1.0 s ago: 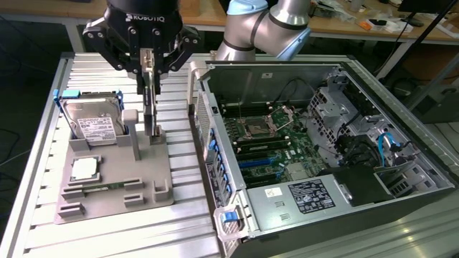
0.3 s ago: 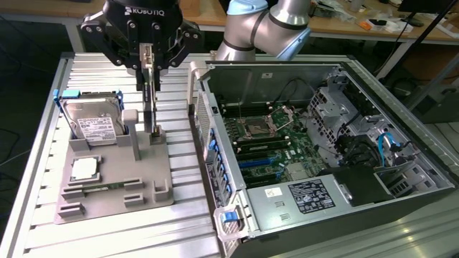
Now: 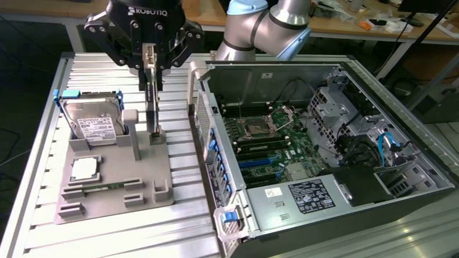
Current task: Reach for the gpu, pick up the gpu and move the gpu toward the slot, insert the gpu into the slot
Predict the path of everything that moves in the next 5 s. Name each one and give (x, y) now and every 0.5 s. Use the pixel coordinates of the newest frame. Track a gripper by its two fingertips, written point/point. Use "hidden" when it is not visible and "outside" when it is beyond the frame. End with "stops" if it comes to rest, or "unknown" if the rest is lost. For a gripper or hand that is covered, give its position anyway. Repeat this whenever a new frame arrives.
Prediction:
graphics card: (151, 94) (157, 94) (166, 94) (177, 93) (185, 93) (193, 93) (200, 92) (209, 92) (219, 92) (228, 91) (236, 91)
gripper: (157, 87)/(145, 87) (164, 87)/(152, 87) (172, 87)/(160, 87) (181, 86)/(170, 87) (188, 87)/(176, 87) (195, 87)/(184, 87) (202, 86)/(192, 86) (210, 86)/(200, 86) (222, 86)/(211, 86) (232, 85)/(222, 85) (241, 85)/(231, 85)

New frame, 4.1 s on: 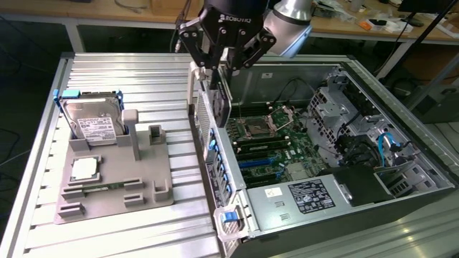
graphics card: (222, 92) (230, 91) (238, 91) (246, 91) (254, 90) (262, 90) (270, 90) (278, 89) (285, 89) (289, 89) (291, 89)
gripper: (223, 85)/(213, 86) (233, 85)/(223, 85) (242, 85)/(232, 85) (251, 84)/(241, 84) (259, 84)/(250, 84) (267, 84)/(258, 84) (274, 83)/(265, 84) (281, 83)/(273, 83) (289, 83)/(281, 83) (295, 83)/(286, 83) (296, 83)/(288, 83)

